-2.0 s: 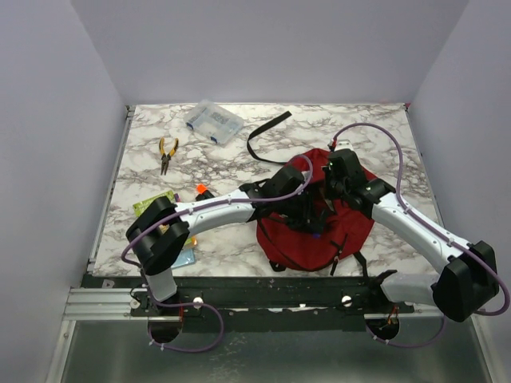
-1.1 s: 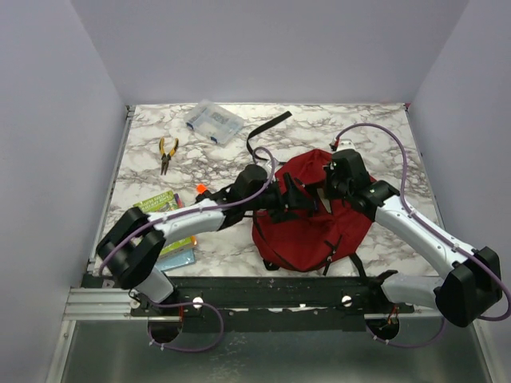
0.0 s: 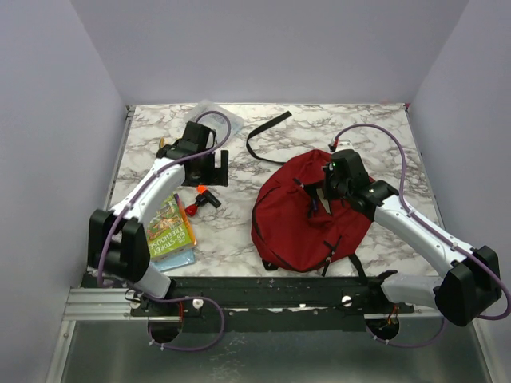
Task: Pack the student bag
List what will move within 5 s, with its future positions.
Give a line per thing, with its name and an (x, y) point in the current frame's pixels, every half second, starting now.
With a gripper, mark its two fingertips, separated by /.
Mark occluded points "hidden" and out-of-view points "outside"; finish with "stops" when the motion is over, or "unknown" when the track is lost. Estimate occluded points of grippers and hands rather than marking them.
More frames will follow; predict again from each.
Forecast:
small red and black item: (194, 208) (196, 211) (196, 211) (201, 211) (223, 208) (284, 230) (317, 219) (321, 208) hidden hidden hidden
robot's left gripper: (200, 184)/(226, 184) (191, 194)/(215, 199) (197, 200)/(215, 204) (204, 203)/(214, 206) (226, 193)/(236, 195) (283, 216)/(290, 212) (312, 207)/(317, 202) (315, 193)/(318, 185) (321, 187)/(323, 179) (320, 200)/(324, 187) (317, 205)/(321, 190)

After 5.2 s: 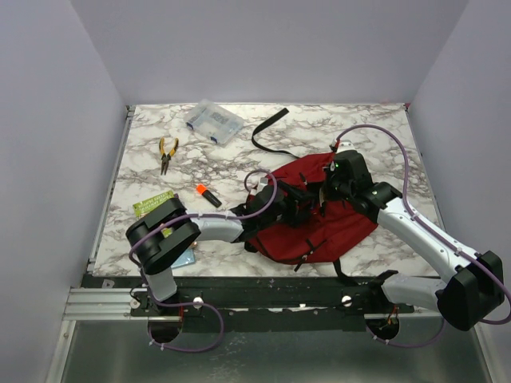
black highlighter with orange cap: (208, 195) hidden (208, 195) (208, 195) (208, 195) (218, 191) (230, 184) (277, 198) (311, 211) (317, 207) hidden
robot's left gripper: (310, 211)/(315, 195) (262, 206)/(270, 193) (198, 209)/(214, 189) (203, 201)/(220, 183) (208, 208)/(222, 192) (211, 208)/(215, 203) (216, 199)/(220, 196) (276, 218)/(280, 217) (310, 227)/(313, 226) (316, 222)/(319, 220) (320, 206)/(322, 203)

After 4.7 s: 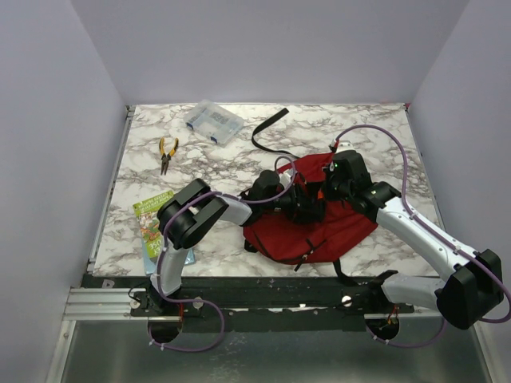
small red and black item: hidden hidden hidden hidden (313, 211) (313, 211) (313, 211) (312, 213) (304, 219) stops
robot's left gripper: (321, 216)/(323, 213) (317, 201)/(319, 198) (317, 196)/(320, 191) (308, 196)/(315, 188) (297, 204)/(306, 199) (301, 204)/(310, 202) (303, 208)/(303, 208) (303, 208)/(303, 208) (299, 211)/(299, 211) stops
robot's right gripper: (323, 188)/(323, 188) (323, 188)/(323, 188) (323, 188)/(323, 188) (323, 188)/(323, 188) (323, 188)/(323, 188) (323, 188)/(323, 188) (323, 188)/(323, 188) (316, 193)/(316, 193) (303, 210)/(303, 210) (305, 215)/(305, 215) (299, 196)/(307, 196)

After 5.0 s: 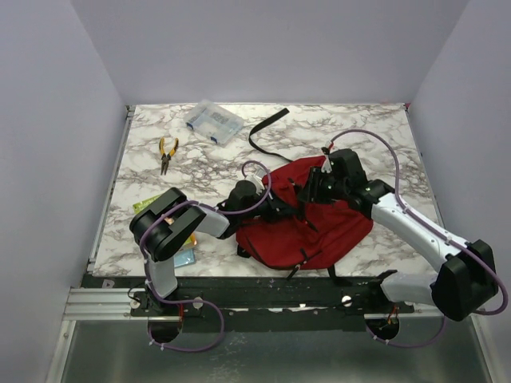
robot's left gripper: (298, 211)/(298, 211) (298, 211)/(298, 211) (298, 211)/(298, 211) (298, 212)/(298, 212) (298, 212)/(298, 212) (298, 212)/(298, 212) (298, 212)/(298, 212) (298, 212)/(298, 212) (298, 212)/(298, 212) (298, 213)/(298, 213) (285, 214)/(289, 205)
robot's right gripper: (299, 196)/(307, 197) (289, 178)/(301, 182) (283, 182)/(289, 185) (286, 184)/(288, 185) (284, 181)/(285, 181) (283, 181)/(287, 183) (283, 180)/(288, 181) (274, 173)/(283, 171) (274, 185)/(283, 180) (284, 176)/(284, 176) (288, 177)/(288, 177)

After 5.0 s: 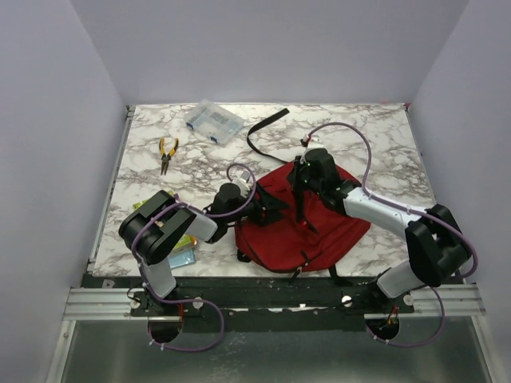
red backpack: (303, 215) (302, 215) (301, 214) (299, 213) (293, 212) stops
robot's left gripper: (284, 214)/(289, 205) (284, 204)/(285, 194) (282, 189)/(282, 178) (281, 187)/(281, 187) (277, 182)/(277, 182) (276, 181)/(276, 181) (275, 181)/(275, 181) (275, 181)/(275, 179) (273, 175)/(276, 161) (263, 193)/(269, 188) (262, 225)/(269, 227)
robot's right gripper: (288, 177)/(288, 177) (289, 176)/(289, 176) (290, 176)/(290, 176) (292, 180)/(292, 180) (304, 196)/(304, 196) (312, 214)/(312, 214) (326, 232)/(326, 232) (328, 234)/(328, 234) (311, 226)/(326, 229) (292, 241)/(309, 240) (294, 259)/(309, 262)

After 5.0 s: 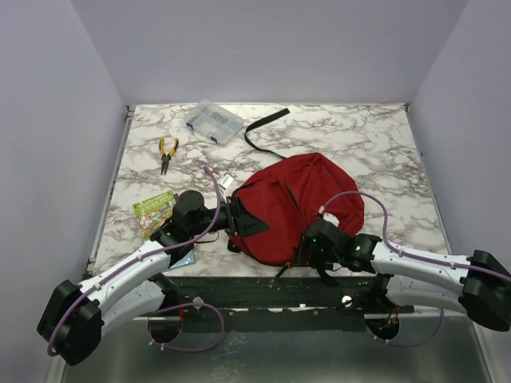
red backpack: (295, 209) (299, 189) (299, 189) (299, 189) (299, 189) (299, 189) (299, 189) (302, 189) (307, 190) stops
robot's left gripper: (262, 224)/(269, 226) (282, 245)/(291, 248) (298, 248)/(306, 251) (300, 249)/(310, 253) (297, 247)/(307, 251) (291, 247)/(300, 251) (290, 244)/(290, 244) (258, 228)/(258, 228) (270, 230)/(270, 230) stops
robot's right gripper: (293, 260)/(309, 262) (306, 230)/(323, 235) (310, 234)/(323, 243) (308, 234)/(315, 241) (310, 236)/(310, 236) (310, 236)/(310, 236) (312, 237)/(312, 237) (325, 231)/(325, 231) (324, 211)/(334, 215) (282, 228)/(296, 224) (276, 231)/(287, 225)

